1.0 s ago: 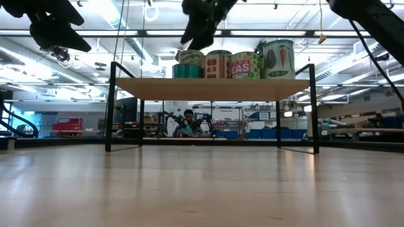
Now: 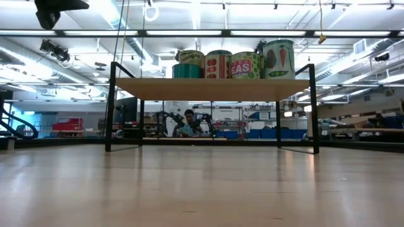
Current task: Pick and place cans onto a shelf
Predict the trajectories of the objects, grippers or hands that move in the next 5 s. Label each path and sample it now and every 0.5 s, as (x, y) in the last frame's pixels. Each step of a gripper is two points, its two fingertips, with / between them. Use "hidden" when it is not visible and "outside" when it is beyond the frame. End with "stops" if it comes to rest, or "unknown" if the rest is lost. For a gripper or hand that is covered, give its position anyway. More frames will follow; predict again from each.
robot's left gripper: (90, 6)/outside (92, 17)/(92, 16) (90, 27)/(90, 27) (93, 33)/(93, 33) (99, 31)/(99, 31) (106, 39)/(106, 39) (105, 35)/(105, 34) (106, 42)/(106, 41) (107, 51)/(107, 49) (107, 60)/(107, 60) (107, 58)/(107, 57)
robot's right gripper: outside outside outside outside/(305, 13) outside/(315, 20) outside/(314, 23) (319, 9)/(307, 37) (322, 20)/(311, 42) (319, 40)/(319, 40) (315, 43)/(314, 44) (315, 43)/(314, 44)

